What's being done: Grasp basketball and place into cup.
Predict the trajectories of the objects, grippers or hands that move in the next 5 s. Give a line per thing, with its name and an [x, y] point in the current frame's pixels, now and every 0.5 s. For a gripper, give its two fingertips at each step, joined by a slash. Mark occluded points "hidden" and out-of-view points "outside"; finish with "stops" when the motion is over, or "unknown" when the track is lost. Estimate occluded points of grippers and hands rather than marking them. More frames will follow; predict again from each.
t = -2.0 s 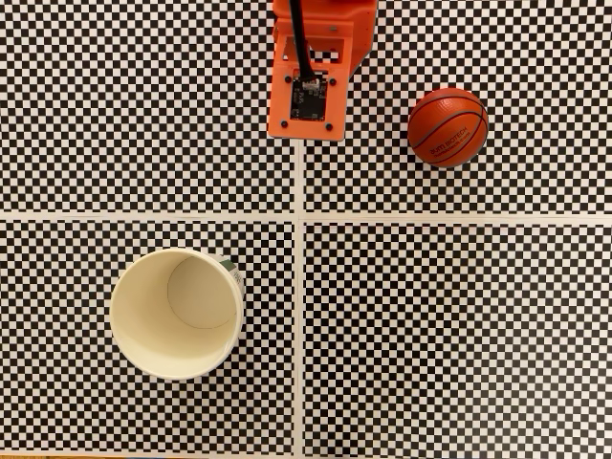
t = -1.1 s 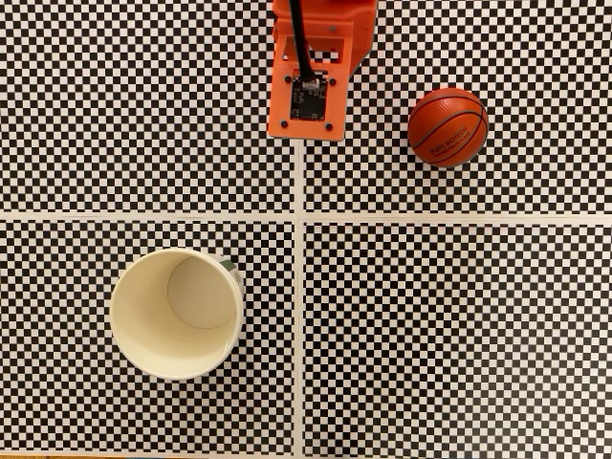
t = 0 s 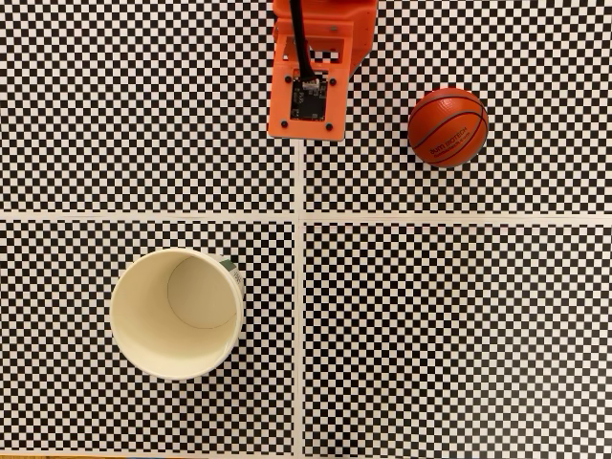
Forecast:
orange robot gripper: [308, 84]/[323, 86] [308, 84]/[323, 86] [292, 83]/[316, 87] [286, 87]/[335, 88] [340, 137]/[469, 113] [325, 129]/[513, 99] [354, 137]/[528, 111] [366, 122]/[521, 97] [366, 113]/[512, 91] [364, 109]/[508, 88] [361, 121]/[502, 103]

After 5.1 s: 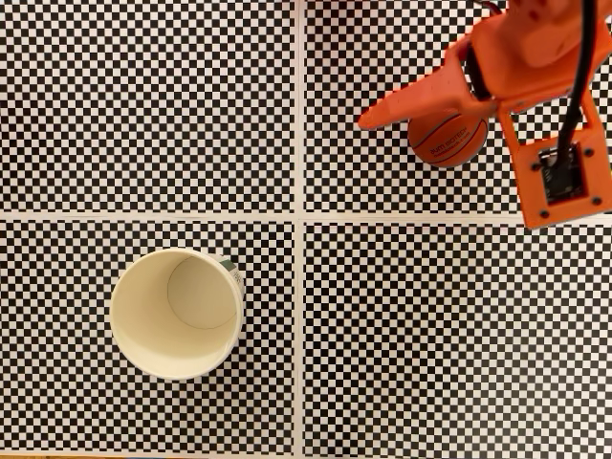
small orange basketball: [447, 127] [447, 127] [447, 127] [447, 127] [449, 128] [452, 129] [436, 142] [385, 180] [281, 258] [180, 322] [148, 331]
orange robot gripper: [361, 124]/[500, 106] [355, 133]/[492, 116] [357, 138]/[483, 119] [365, 141]/[480, 123] [382, 141]/[478, 125] [411, 136]/[475, 127] [387, 142]/[463, 137] [331, 173]/[416, 179] [225, 243]/[319, 267] [134, 294]/[222, 329] [107, 300]/[192, 339]

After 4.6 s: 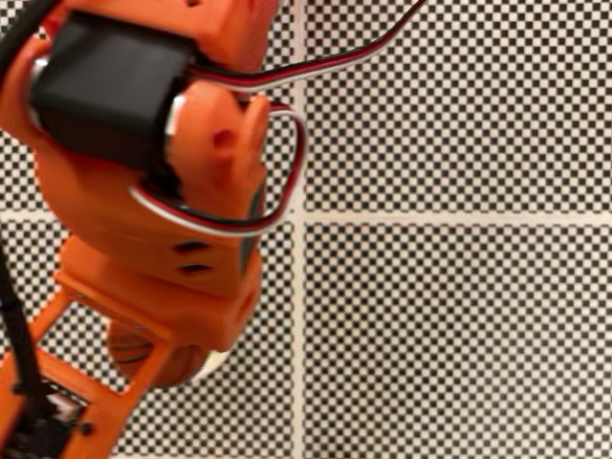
small orange basketball: [160, 335] [145, 331] [140, 327] [134, 339] [127, 343] [122, 335] hidden [191, 306] stops
white paper cup: [177, 313] [177, 313] [177, 313] [177, 313] [177, 313] [177, 313] [177, 321] stops
orange robot gripper: [117, 304]/[203, 340] [104, 299]/[189, 339] [101, 296]/[184, 337] [96, 308]/[178, 350] [88, 311]/[175, 357] [82, 303]/[178, 354] [87, 300]/[193, 354] [105, 246]/[228, 301] [195, 99]/[337, 125] [250, 24]/[383, 29] [248, 54]/[357, 63]

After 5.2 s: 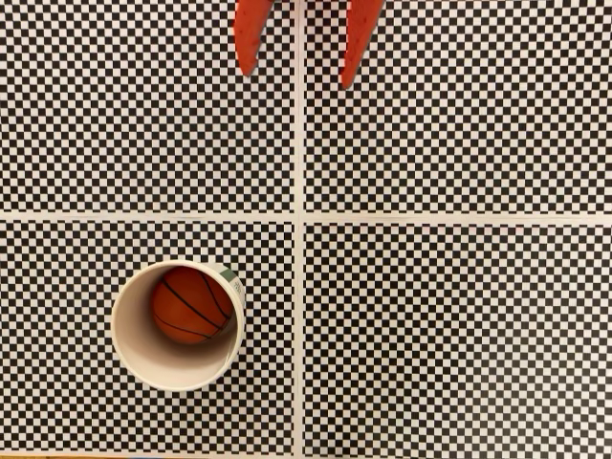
orange robot gripper: [246, 75]/[345, 87] [257, 125]/[345, 134] [269, 175]/[345, 182] [303, 142]/[341, 146] [308, 100]/[327, 103] [305, 86]/[321, 89] stops

